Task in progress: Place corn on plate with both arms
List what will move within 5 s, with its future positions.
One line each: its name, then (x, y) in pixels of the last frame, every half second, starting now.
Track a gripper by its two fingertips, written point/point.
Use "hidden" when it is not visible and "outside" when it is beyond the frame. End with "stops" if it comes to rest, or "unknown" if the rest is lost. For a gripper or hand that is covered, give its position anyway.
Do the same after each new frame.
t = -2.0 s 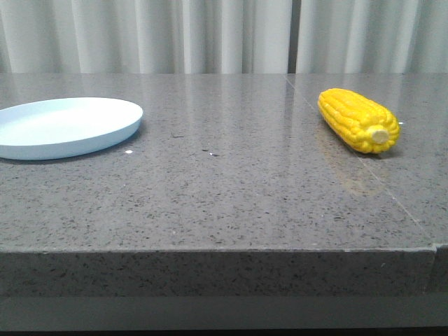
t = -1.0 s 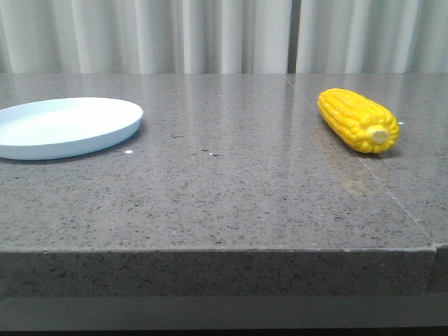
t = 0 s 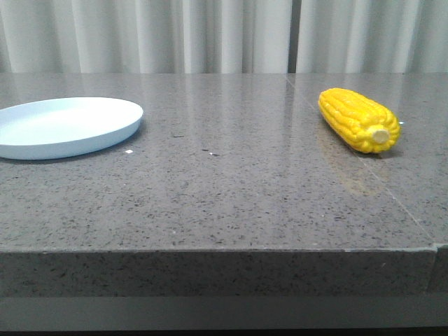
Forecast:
light blue plate: (62, 128) (62, 128) (62, 128) (62, 128) (62, 128) (62, 128) (75, 116) (111, 82) (196, 114) (204, 131) (204, 132)
left gripper: outside outside outside outside (0, 134)/(18, 132) (0, 141)/(13, 138) (10, 120)/(15, 118) (37, 62)/(46, 62) (123, 96)/(131, 95) (104, 76)/(133, 73) outside

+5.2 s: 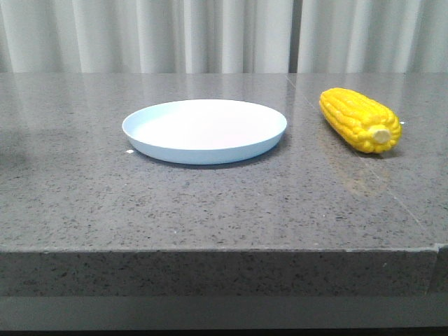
yellow corn cob: (359, 120) (359, 120) (359, 120) (359, 120) (359, 120) (360, 120) (354, 120) (306, 90) (251, 82) (223, 113) (221, 114)
right gripper: outside outside outside outside (338, 72)/(406, 85) (318, 105)/(382, 110) (322, 118)/(366, 115) (277, 88)/(319, 84) (223, 80)/(266, 76) (193, 109)/(240, 108) (200, 85)/(238, 88)

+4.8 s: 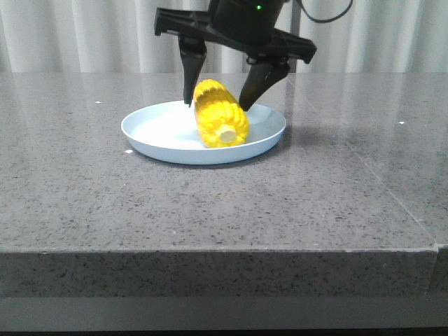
right gripper: (188, 106)/(244, 110) (223, 47)/(228, 49) (373, 11)/(379, 12) outside outside outside outside outside outside outside outside

